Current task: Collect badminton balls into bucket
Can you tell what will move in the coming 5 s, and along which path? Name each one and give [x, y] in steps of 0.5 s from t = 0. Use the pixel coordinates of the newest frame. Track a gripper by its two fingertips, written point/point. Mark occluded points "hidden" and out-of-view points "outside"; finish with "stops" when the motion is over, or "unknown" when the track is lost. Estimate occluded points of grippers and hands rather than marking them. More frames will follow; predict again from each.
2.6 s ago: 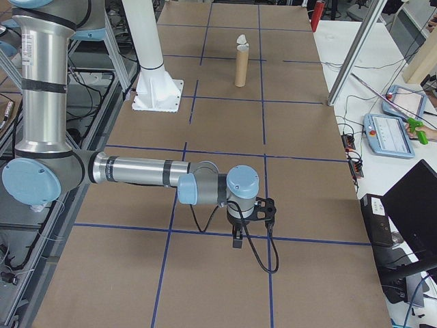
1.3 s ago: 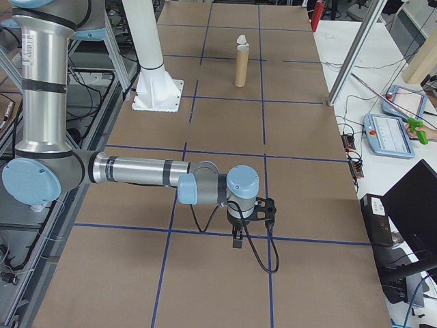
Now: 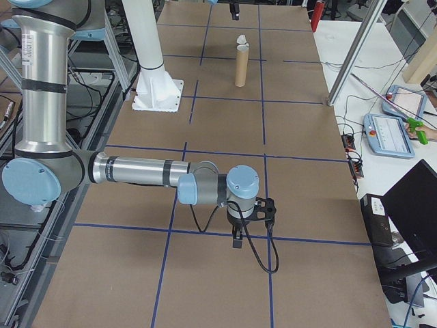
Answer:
white badminton shuttlecock: [242, 40] [242, 40] [242, 40] [242, 41] [241, 41] [241, 42] [238, 39] [234, 37] [234, 31] [234, 22] [234, 19]
right gripper: [233, 20]/[238, 20] [234, 26]/[240, 26] [235, 33]/[241, 31] [237, 38]/[242, 36] [240, 41]/[243, 39] [241, 43]/[244, 42] [238, 40]/[240, 40] [234, 38]/[236, 37] [234, 31]/[236, 30] [234, 22]/[236, 22] [234, 19]/[235, 18]

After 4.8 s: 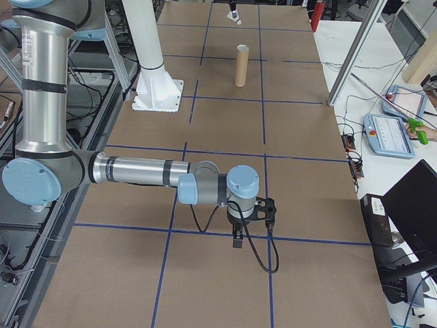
white badminton shuttlecock: [234, 18] [234, 20] [234, 22] [238, 26] [244, 31] [247, 36] [245, 42] [244, 44] [243, 47] stops
right gripper: [234, 18]/[236, 17] [234, 20]/[235, 19] [234, 23]/[235, 22] [237, 27]/[239, 25] [243, 31]/[244, 29] [246, 36]/[247, 34] [244, 40]/[245, 38] [239, 40]/[239, 37] [235, 41]/[232, 37] [242, 34]/[239, 30] [257, 21]/[256, 18]

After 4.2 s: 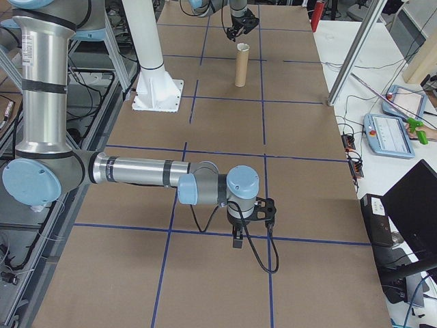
right gripper: [234, 41]/[229, 37] [248, 28]/[246, 25] [259, 18]/[258, 15] [260, 13]/[259, 10] outside outside outside outside outside outside outside

